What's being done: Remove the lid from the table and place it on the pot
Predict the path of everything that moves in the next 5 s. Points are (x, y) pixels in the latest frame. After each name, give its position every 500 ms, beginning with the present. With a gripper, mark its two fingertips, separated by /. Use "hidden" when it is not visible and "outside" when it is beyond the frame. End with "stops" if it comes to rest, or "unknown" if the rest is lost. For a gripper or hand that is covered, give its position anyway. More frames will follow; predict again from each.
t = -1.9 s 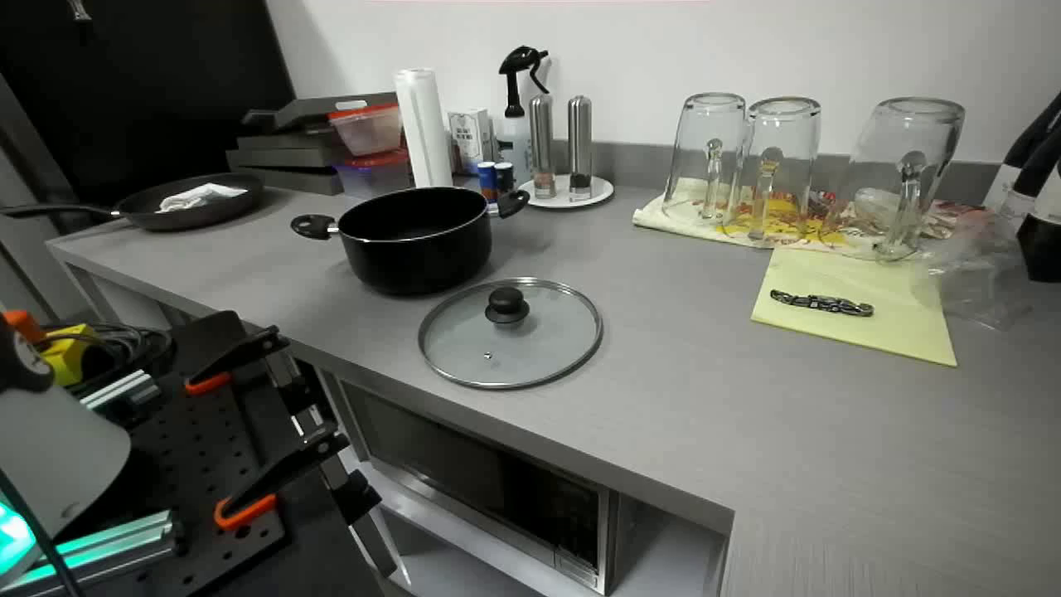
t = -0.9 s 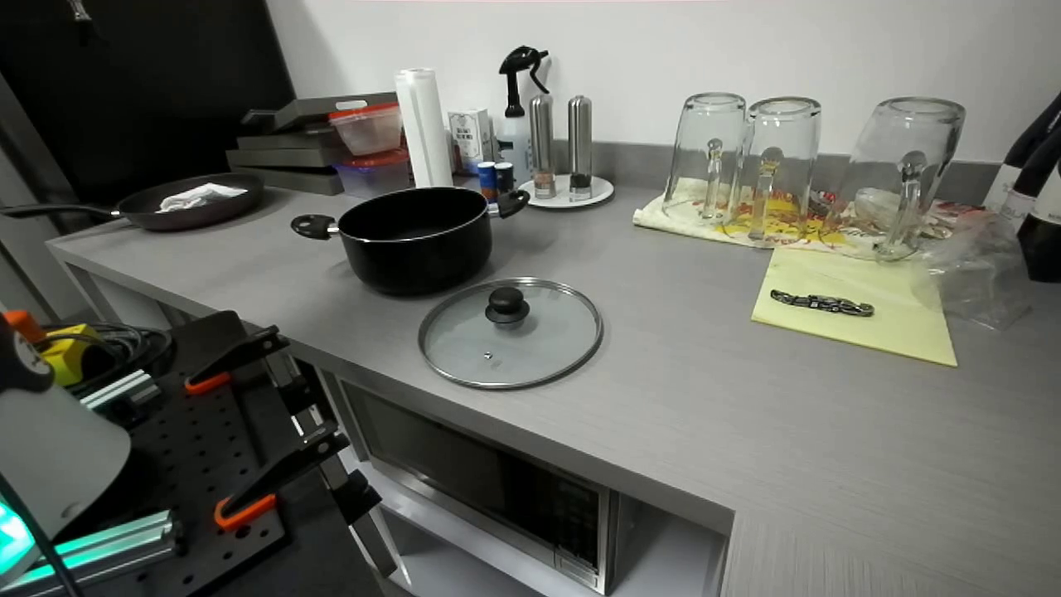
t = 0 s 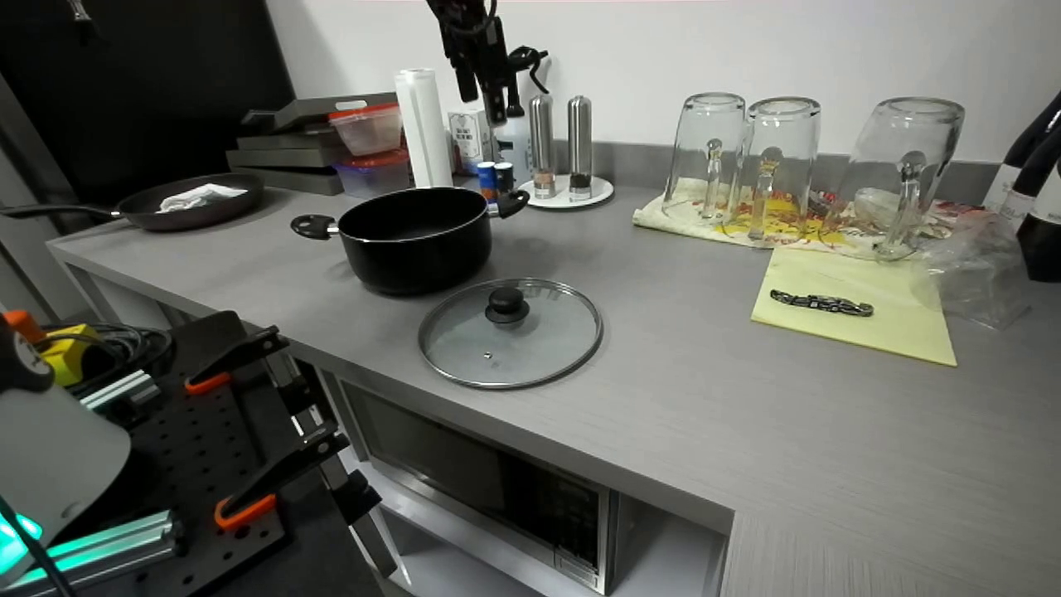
glass lid with black knob: (511, 332) (511, 332) (511, 332) (511, 332) (511, 332) (511, 332) (511, 332) (511, 332) (529, 313) (558, 282) (566, 204)
gripper: (499, 126)/(473, 103) (518, 217)/(506, 187) (520, 274)/(516, 243) (535, 298)/(534, 267) (527, 306)/(528, 275) (514, 314)/(518, 282) (504, 317)/(510, 285) (504, 315)/(508, 297) (507, 310)/(510, 293) (550, 266)/(550, 249) (560, 184)/(554, 172)

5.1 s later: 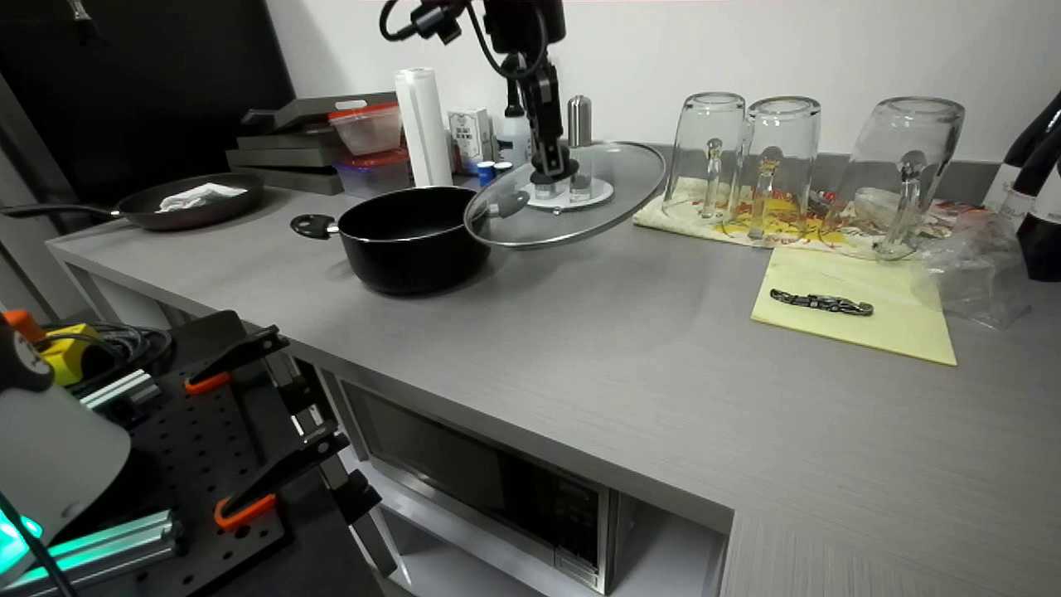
glass lid with black knob: (565, 194) (519, 149) (482, 148) (455, 163) (429, 180) (424, 196) (422, 201) stops
gripper: (556, 173)/(549, 161) (515, 122)/(505, 116) (485, 123)/(469, 119) (461, 139)/(441, 137) (435, 157)/(415, 155) (431, 174)/(410, 172) (430, 182)/(409, 180) (430, 183)/(408, 183) stops

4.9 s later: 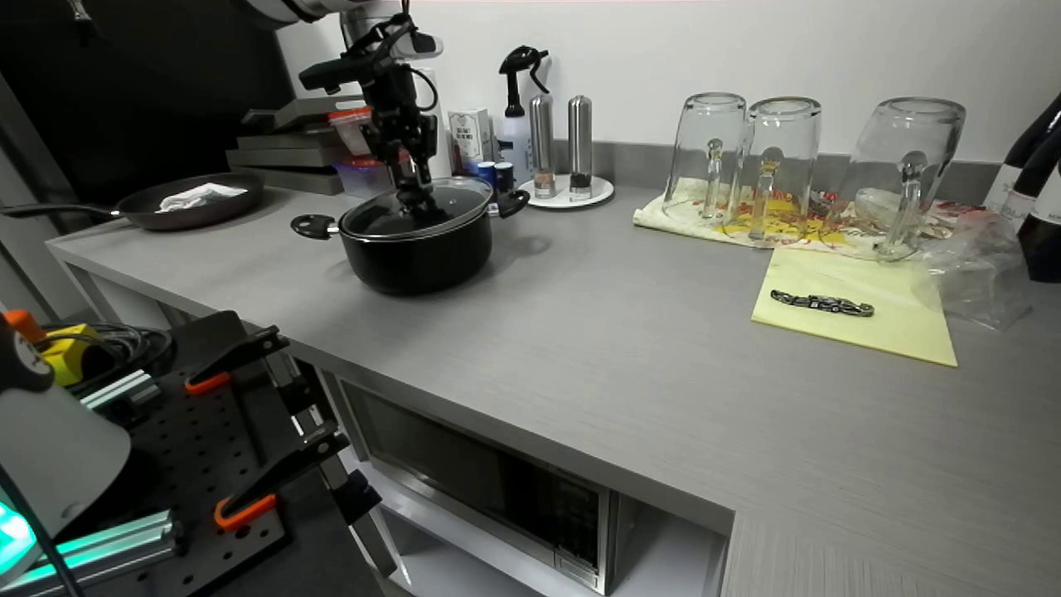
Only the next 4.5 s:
gripper: (425, 186)/(404, 188) (423, 188)/(401, 189) (420, 188)/(399, 189) (412, 187)/(391, 187) (409, 184)/(388, 184) (409, 186)/(388, 185) (409, 188)/(388, 187) (410, 190)/(389, 190) (410, 190)/(388, 190) (414, 184)/(378, 183)

